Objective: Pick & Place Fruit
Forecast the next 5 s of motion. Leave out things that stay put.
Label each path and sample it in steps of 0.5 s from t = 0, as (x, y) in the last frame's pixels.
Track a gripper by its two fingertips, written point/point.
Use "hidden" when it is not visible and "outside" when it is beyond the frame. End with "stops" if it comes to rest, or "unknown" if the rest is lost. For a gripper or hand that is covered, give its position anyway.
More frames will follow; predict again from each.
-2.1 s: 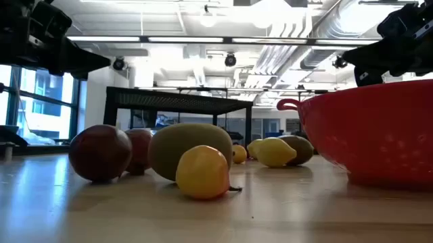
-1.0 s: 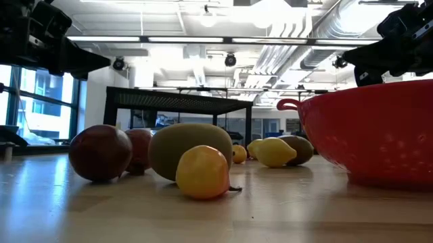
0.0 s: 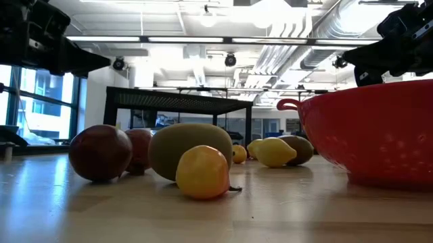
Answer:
robot's right gripper: (343, 59)/(343, 59) (343, 59)/(343, 59) (343, 58)/(343, 59) (343, 58)/(343, 58) (343, 58)/(343, 58) (343, 56)/(343, 56) (343, 48)/(343, 48) (333, 55)/(333, 55) (319, 62)/(319, 62) (310, 62)/(310, 62) (324, 95)/(324, 95)

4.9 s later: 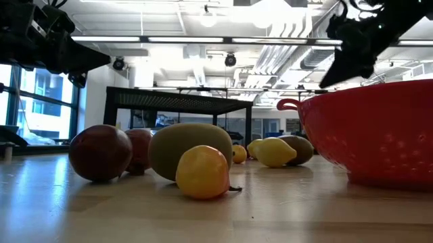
red plastic colander: (408, 134) (408, 134) (408, 134) (408, 134) (408, 134) (408, 134) (408, 134) (408, 132) (409, 123) (411, 120) (415, 129)
robot's right gripper: (320, 89)/(320, 89) (336, 118)/(336, 118) (339, 118)/(339, 118) (352, 120)/(354, 121) (346, 119)/(356, 122) (351, 94)/(353, 105) (350, 78)/(347, 93) (365, 81)/(359, 94) (382, 117)/(373, 126) (377, 104)/(368, 115) (384, 80)/(374, 97)

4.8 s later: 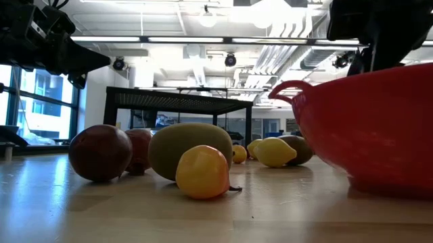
red plastic colander: (414, 128) (416, 130) (416, 130) (417, 130) (429, 116) (431, 107) (358, 77) (280, 49) (255, 55) (230, 60) (216, 63)
robot's right gripper: (376, 79)/(368, 95) (391, 90)/(380, 105) (405, 107)/(390, 121) (415, 123)/(399, 136) (409, 127)/(403, 132) (401, 130)/(401, 130) (327, 69)/(327, 69) (279, 56)/(279, 56) (239, 47)/(239, 47) (218, 56)/(218, 56) (221, 66)/(221, 66)

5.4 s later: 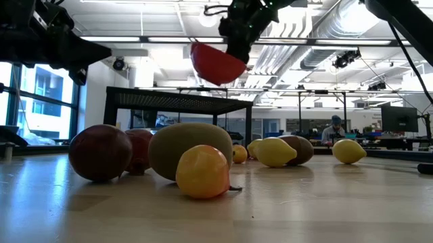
red plastic colander: (218, 63) (228, 55) (244, 49) (254, 55) (237, 68) (234, 72) (236, 70) (235, 69) (229, 69) (221, 70) (218, 71)
robot's left gripper: (112, 52)/(112, 52) (121, 54)/(121, 54) (151, 42)/(151, 42) (170, 29)/(170, 29) (174, 38)/(174, 38) (202, 34)/(202, 34) (214, 36)/(213, 43) (212, 45)/(211, 51) (211, 50)/(209, 55) (212, 57)/(210, 63) (211, 63)/(210, 66)
robot's right gripper: (221, 67)/(221, 67) (228, 67)/(228, 67) (235, 66)/(235, 66) (244, 63)/(244, 63) (236, 73)/(236, 73) (238, 76)/(238, 76) (239, 75)/(239, 75) (237, 73)/(237, 73) (231, 71)/(231, 71) (223, 68)/(223, 68) (222, 68)/(222, 68)

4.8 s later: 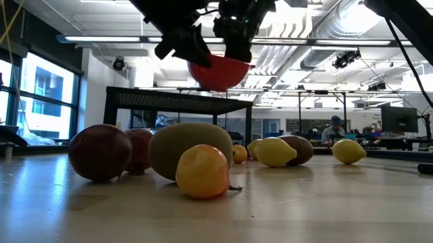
red plastic colander: (219, 72) (216, 71) (212, 71) (206, 70) (200, 68) (197, 63) (206, 83) (205, 83) (204, 84) stops
robot's left gripper: (212, 61)/(210, 66) (211, 64)/(211, 65) (210, 66)/(210, 66) (206, 68)/(206, 68) (203, 60)/(203, 60) (205, 52)/(205, 52) (213, 76)/(213, 76) (213, 76)/(213, 76) (209, 80)/(209, 80) stops
robot's right gripper: (222, 68)/(222, 68) (220, 67)/(220, 67) (218, 64)/(219, 65) (219, 53)/(221, 57) outside/(253, 5) (265, 0)/(265, 3) (267, 4)/(267, 6) stops

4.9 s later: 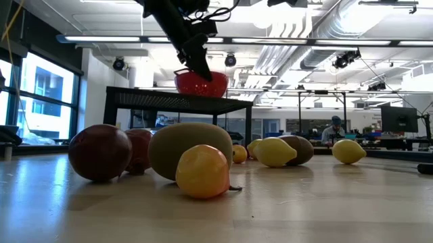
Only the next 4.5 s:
robot's left gripper: (210, 79)/(210, 79) (209, 79)/(211, 79) (209, 55)/(211, 54) (190, 24)/(192, 21) (166, 23)/(166, 22) (156, 25)/(156, 24) (148, 25)/(148, 25) (145, 29)/(145, 28) (147, 26)/(147, 26) (150, 17)/(150, 17)
robot's right gripper: (267, 4)/(267, 6) (267, 4)/(267, 6) (267, 4)/(267, 6) (271, 2)/(271, 5) (290, 4)/(291, 6) outside (341, 65)/(342, 67) (354, 117)/(357, 118) (352, 116)/(354, 117) (333, 105)/(334, 107)

